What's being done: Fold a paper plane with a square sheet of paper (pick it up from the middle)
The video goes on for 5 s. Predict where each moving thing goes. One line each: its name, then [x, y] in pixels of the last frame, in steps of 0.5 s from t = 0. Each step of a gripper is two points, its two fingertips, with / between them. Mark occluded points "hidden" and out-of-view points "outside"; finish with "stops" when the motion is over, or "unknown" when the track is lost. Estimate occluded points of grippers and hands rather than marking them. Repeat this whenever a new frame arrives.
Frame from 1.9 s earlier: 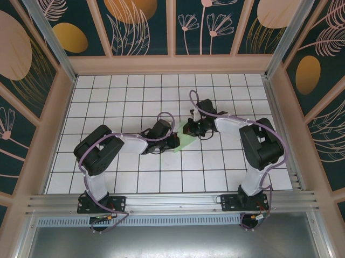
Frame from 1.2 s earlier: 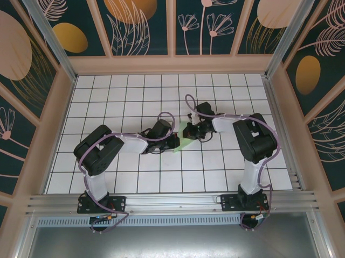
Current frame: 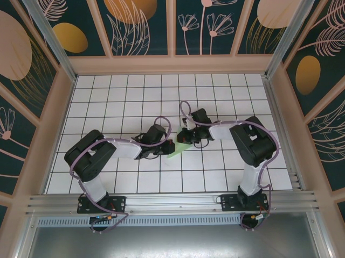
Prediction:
robot's left gripper: [174, 149]/[174, 149] [174, 149]/[174, 149] [174, 149]/[174, 149] [174, 149]/[174, 149] [174, 149]/[174, 149] [173, 150]/[174, 150] [175, 147]/[177, 147] [175, 153]/[176, 152] [174, 156]/[175, 155] [172, 156]/[172, 156] [176, 149]/[176, 149]
robot's right gripper: [177, 141]/[178, 141] [193, 130]/[193, 130] [185, 130]/[185, 130] [194, 125]/[194, 125] [184, 131]/[185, 131] [179, 141]/[179, 141] stops

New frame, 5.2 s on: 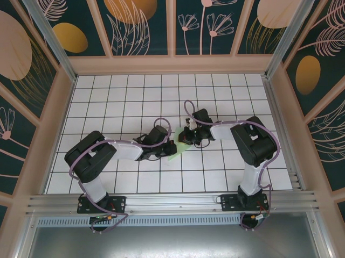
robot's left gripper: [176, 150]/[176, 150] [175, 152]/[175, 152] [169, 164]/[169, 164] [174, 152]/[174, 152] [173, 155]/[173, 155] [173, 155]/[174, 155] [174, 155]/[174, 155] [173, 157]/[173, 157] [172, 145]/[179, 144] [148, 132]/[164, 126] [141, 132]/[156, 124]
robot's right gripper: [179, 141]/[179, 141] [179, 141]/[179, 141] [179, 141]/[179, 141] [179, 141]/[179, 141] [179, 140]/[179, 140] [176, 145]/[176, 145] [176, 147]/[176, 147] [191, 127]/[191, 127] [191, 129]/[196, 133] [183, 137]/[188, 141] [177, 139]/[180, 141]

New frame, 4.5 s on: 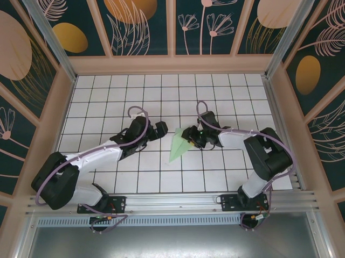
light green folded paper: [181, 142] [180, 141] [179, 138] [177, 131] [175, 125] [172, 125] [171, 124] [169, 120] hidden [151, 132] [151, 132]
robot's left gripper: [148, 132]/[164, 126] [141, 132]/[156, 124] [145, 139]/[158, 132] [153, 141]/[162, 135] [160, 137]/[165, 132] [164, 135]/[167, 131] [166, 133]/[167, 133] [154, 125]/[154, 125] [145, 133]/[147, 133] [141, 123]/[157, 119] [115, 129]/[132, 120]
robot's right gripper: [183, 137]/[188, 141] [177, 139]/[180, 141] [175, 135]/[176, 135] [174, 122]/[175, 122] [173, 122]/[173, 122] [171, 122]/[171, 122] [170, 122]/[171, 123] [186, 122]/[193, 128] [195, 128]/[204, 133] [184, 135]/[190, 137] [148, 137]/[151, 138]

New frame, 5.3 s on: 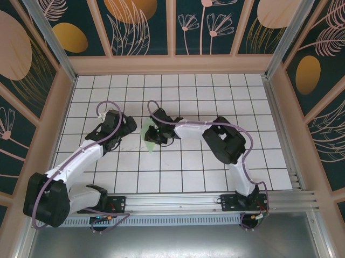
light green folded paper: [151, 132] [151, 133] [167, 134] [180, 133] [180, 132] [181, 133] [181, 133] [181, 133] [181, 133] [181, 132] [172, 131]
robot's left gripper: [113, 132]/[130, 123] [114, 131]/[131, 122] [119, 131]/[134, 122] [131, 132]/[145, 125] [141, 136]/[152, 128] [159, 142]/[168, 134] [168, 140]/[173, 135] [170, 139]/[174, 135] [174, 136]/[177, 133] [177, 136]/[178, 136] [170, 136]/[170, 136]
robot's right gripper: [147, 140]/[150, 141] [144, 143]/[149, 143] [157, 144]/[162, 145] [178, 142]/[184, 141] [181, 136]/[188, 137] [183, 137]/[188, 138] [184, 136]/[188, 138] [185, 136]/[188, 138] [185, 136]/[188, 138] [184, 135]/[189, 138] [180, 132]/[187, 131]

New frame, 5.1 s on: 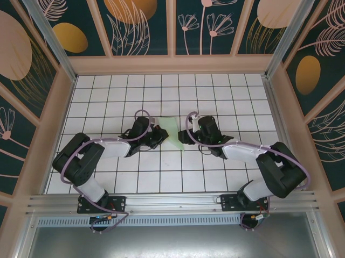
light green folded paper: [170, 131] [169, 132] [168, 133] [167, 134] [166, 134] [165, 134] [168, 136] [170, 138] [171, 140] stops
robot's left gripper: [169, 136]/[169, 135] [169, 135]/[169, 135] [168, 135]/[169, 135] [168, 137]/[168, 137] [162, 135]/[166, 130] [147, 130]/[154, 121] [157, 137]/[163, 130] [164, 138]/[168, 132] [167, 139]/[172, 134] [170, 139]/[174, 134] [170, 138]/[173, 133]
robot's right gripper: [179, 133]/[187, 131] [174, 144]/[180, 138] [172, 145]/[177, 140] [171, 142]/[174, 138] [171, 141]/[171, 141] [172, 140]/[172, 140] [173, 138]/[174, 138] [174, 139]/[174, 139] [176, 140]/[176, 140] stops

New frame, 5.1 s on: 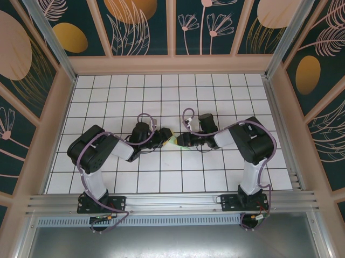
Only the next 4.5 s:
robot's left gripper: [170, 138]/[173, 134] [170, 138]/[174, 134] [170, 138]/[174, 134] [170, 138]/[174, 134] [166, 132]/[171, 128] [161, 137]/[165, 132] [166, 140]/[170, 136] [169, 142]/[173, 138] stops

